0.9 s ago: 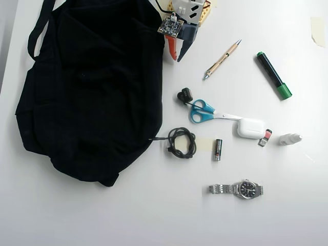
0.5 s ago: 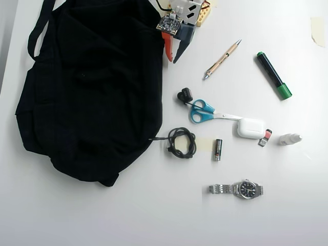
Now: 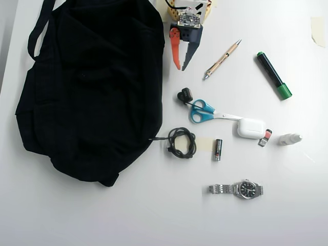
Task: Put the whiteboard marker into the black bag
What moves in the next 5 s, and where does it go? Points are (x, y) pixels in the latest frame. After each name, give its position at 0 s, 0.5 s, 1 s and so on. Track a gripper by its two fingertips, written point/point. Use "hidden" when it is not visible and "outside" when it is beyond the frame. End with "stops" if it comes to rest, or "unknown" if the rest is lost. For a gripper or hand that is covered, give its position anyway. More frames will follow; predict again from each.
black marker with green cap: (274, 76) (274, 76) (274, 76) (274, 76) (274, 76) (274, 76) (274, 76) (283, 71) (227, 90) (150, 85) (101, 83)
gripper: (177, 72)/(177, 72) (228, 67)/(232, 65) (240, 38)/(245, 35) (292, 61)/(302, 52) (299, 69)/(317, 54) (293, 64)/(309, 52) (280, 70)/(295, 59) (278, 70)/(281, 68) (240, 90)/(243, 89) (136, 78)/(139, 80) (162, 28)/(176, 33)

